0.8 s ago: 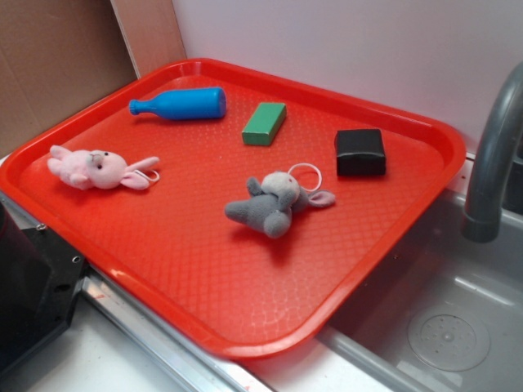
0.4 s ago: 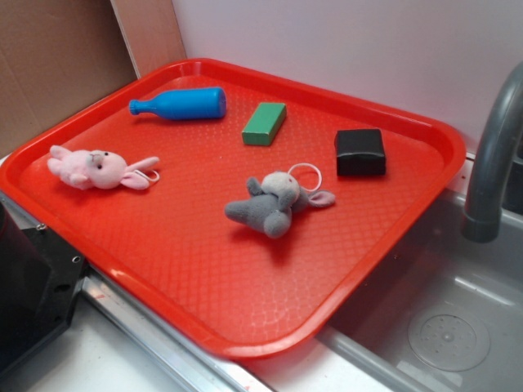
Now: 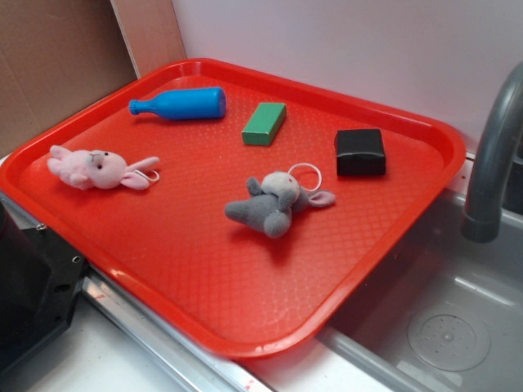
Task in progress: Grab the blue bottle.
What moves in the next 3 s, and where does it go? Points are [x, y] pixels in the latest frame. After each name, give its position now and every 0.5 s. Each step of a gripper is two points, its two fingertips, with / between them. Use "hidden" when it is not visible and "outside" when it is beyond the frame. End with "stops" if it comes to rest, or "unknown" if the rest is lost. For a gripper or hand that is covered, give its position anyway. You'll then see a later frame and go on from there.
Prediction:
blue bottle: [184, 104] [184, 104] [184, 104] [189, 97] [192, 92] [181, 75] [121, 29]
robot's right gripper: outside outside [179, 42]/[174, 64] [178, 92]/[173, 115] [180, 107]/[179, 123] [171, 105]/[175, 119] [125, 30]/[144, 40]

